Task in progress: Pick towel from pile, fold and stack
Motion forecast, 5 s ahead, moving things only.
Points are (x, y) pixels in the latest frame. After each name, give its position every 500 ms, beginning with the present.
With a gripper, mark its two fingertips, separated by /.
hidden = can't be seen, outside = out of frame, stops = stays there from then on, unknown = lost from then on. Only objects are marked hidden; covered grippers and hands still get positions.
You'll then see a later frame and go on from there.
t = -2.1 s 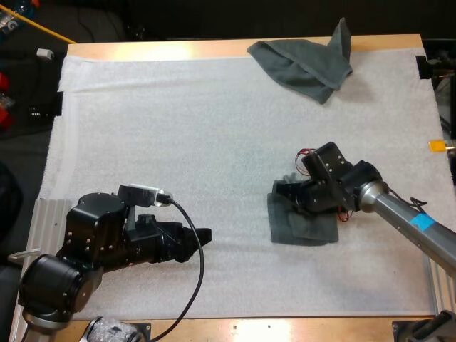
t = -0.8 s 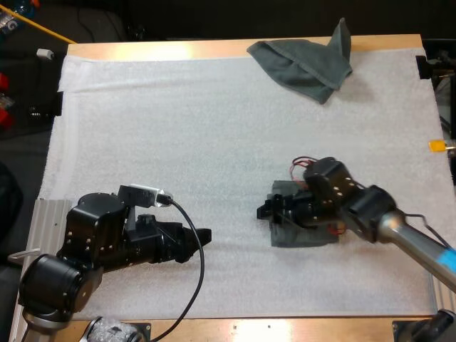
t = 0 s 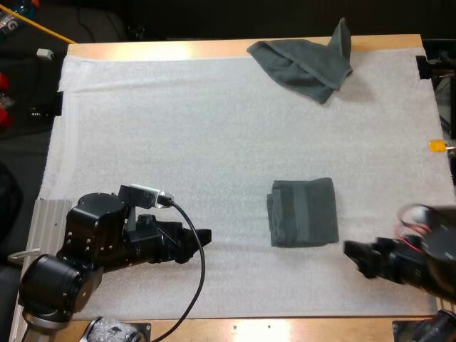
folded dark grey towel: (304, 213) (304, 213) (304, 213) (304, 213) (304, 213) (304, 213) (307, 212) (297, 212) (237, 209) (178, 206) (128, 204)
robot's left gripper: (196, 250)/(189, 209) (199, 241)/(193, 200) (219, 219)/(213, 183) (239, 210)/(234, 179) (249, 223)/(244, 195) (278, 237)/(274, 209) (298, 237)/(293, 209) (297, 224)/(296, 222) (235, 209)/(235, 207) (155, 212)/(155, 210) (111, 213)/(111, 211)
robot's right gripper: (364, 260)/(360, 223) (395, 257)/(399, 222) (398, 255)/(402, 220) (399, 254)/(404, 219) (401, 252)/(407, 218) (402, 252)/(407, 218) (407, 264)/(409, 229) (383, 271)/(384, 235) (364, 290)/(364, 250) (363, 288)/(364, 248) (364, 285)/(366, 245)

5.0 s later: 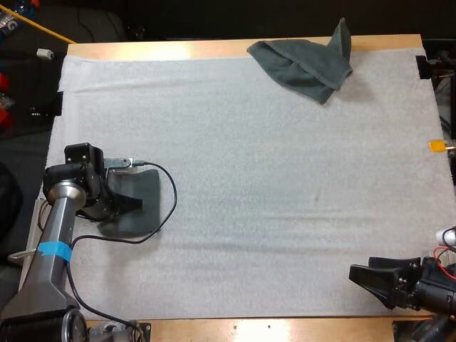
folded dark grey towel: (128, 204) (122, 206) stops
robot's left gripper: (111, 213)/(111, 211) (103, 220)/(100, 203) (102, 208)/(96, 181) (120, 223)/(115, 198) (125, 226)/(120, 202) (115, 173)/(106, 143) (111, 171)/(97, 139) (133, 180)/(124, 146) (136, 185)/(130, 151) (125, 207)/(117, 174) (117, 249)/(104, 211)
robot's right gripper: (364, 285)/(366, 245) (364, 285)/(366, 245) (364, 283)/(366, 244) (356, 282)/(358, 243) (350, 271)/(356, 232) (351, 261)/(358, 224) (331, 245)/(326, 212) (359, 203)/(361, 168) (419, 190)/(420, 155) outside outside

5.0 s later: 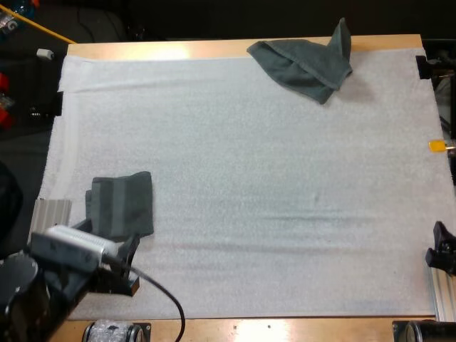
robot's left gripper: (117, 249)/(104, 211) (111, 290)/(97, 256) (101, 328)/(85, 309) (95, 324)/(77, 300) (114, 280)/(102, 253) (124, 274)/(114, 245) (121, 257)/(109, 232) stops
robot's right gripper: outside outside outside outside outside (442, 270)/(448, 236) (441, 265)/(447, 231) (441, 266)/(447, 231) outside stops

